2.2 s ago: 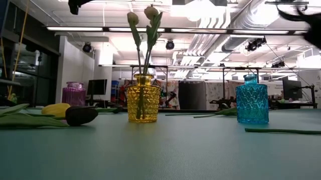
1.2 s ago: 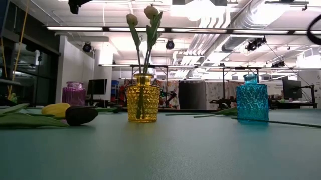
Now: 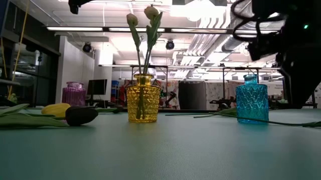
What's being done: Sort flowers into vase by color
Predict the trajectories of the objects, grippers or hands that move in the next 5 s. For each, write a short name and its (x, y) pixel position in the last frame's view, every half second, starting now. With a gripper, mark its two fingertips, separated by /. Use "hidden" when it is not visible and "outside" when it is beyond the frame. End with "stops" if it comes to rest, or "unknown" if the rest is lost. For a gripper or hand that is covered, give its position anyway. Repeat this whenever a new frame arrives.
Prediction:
short yellow tulip: (296, 124) (296, 124) (299, 120) (310, 103) (315, 120) (310, 130) (307, 130) (305, 123) (296, 101) (257, 20) (246, 24)
robot's right gripper: (290, 111)/(288, 106) (285, 127)/(283, 123) (290, 127)/(290, 127) (305, 94)/(304, 94) outside outside outside (312, 134)/outside outside outside outside

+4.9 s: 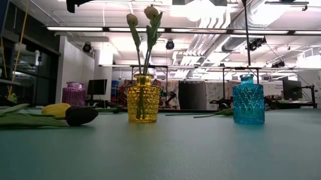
short yellow tulip: (246, 24) (246, 26) (245, 38) (245, 44) (245, 49) (245, 53) stops
tall yellow tulip: (31, 111) (31, 111) (31, 111) (31, 111) (31, 111) (31, 111) (32, 109) (34, 106) (40, 56) hidden hidden
robot's left gripper: outside outside outside outside (94, 24)/(93, 6) outside outside outside outside outside outside
robot's right gripper: outside (242, 14)/(242, 14) (239, 25)/(245, 29) (254, 19)/(261, 26) (271, 12)/(275, 24) (273, 38)/(283, 45) (273, 40)/(283, 47) (274, 40)/(282, 47) (272, 39)/(281, 46) (255, 27)/(266, 39) outside

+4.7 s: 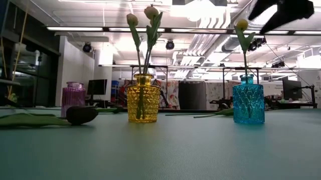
tall yellow tulip: hidden hidden hidden (235, 30) (237, 38) (230, 41) stops
short dark purple tulip: (48, 118) (48, 118) (48, 118) (48, 118) (48, 118) (48, 118) (48, 118) (48, 118) (48, 118) (48, 118) (53, 91)
robot's left gripper: outside outside outside outside (231, 17)/(231, 16) (229, 23)/(236, 9) (205, 4)/outside outside (31, 57)/(20, 33) outside outside
robot's right gripper: (248, 21)/(260, 33) outside outside outside outside outside outside outside outside outside outside

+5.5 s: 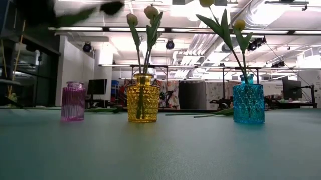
short dark purple tulip: (65, 21) (75, 25) (79, 27) (85, 33) (93, 45) (86, 54) (79, 55) stops
robot's left gripper: (54, 35)/(53, 34) outside (86, 8)/(86, 8) (89, 18)/(89, 18) (91, 28)/(94, 21) (88, 0)/outside outside (109, 33)/(118, 28) (94, 80)/(105, 79) (89, 100)/(99, 100) (90, 108)/(98, 109)

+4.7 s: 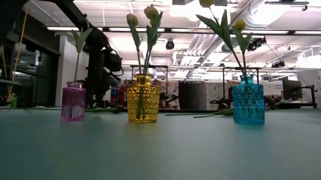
tall dark purple tulip: (90, 110) (90, 110) (90, 110) (90, 110) (90, 110) (91, 109) (108, 62) (118, 19) (102, 6) (82, 12) (82, 28)
robot's left gripper: (89, 104)/(98, 105) (91, 108)/(99, 109) (90, 107)/(97, 109) (90, 107)/(97, 109) (88, 112)/(95, 114) (92, 114)/(92, 114) (116, 76)/(116, 76) (124, 9)/(124, 9) outside outside (88, 0)/(88, 0)

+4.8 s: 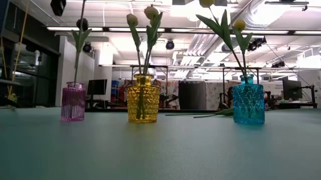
tall dark purple tulip: (81, 26) (82, 30) (85, 29) (81, 32) (82, 32) (84, 33) (96, 34) stops
robot's left gripper: outside (91, 1)/(91, 1) outside (88, 14)/(88, 14) (89, 17)/(89, 16) (85, 8)/outside outside outside outside outside (136, 34)/(141, 26)
robot's right gripper: outside outside outside outside outside outside outside (227, 16)/(241, 24) (236, 74)/(253, 78) (226, 84)/(240, 93) (232, 91)/(248, 98)

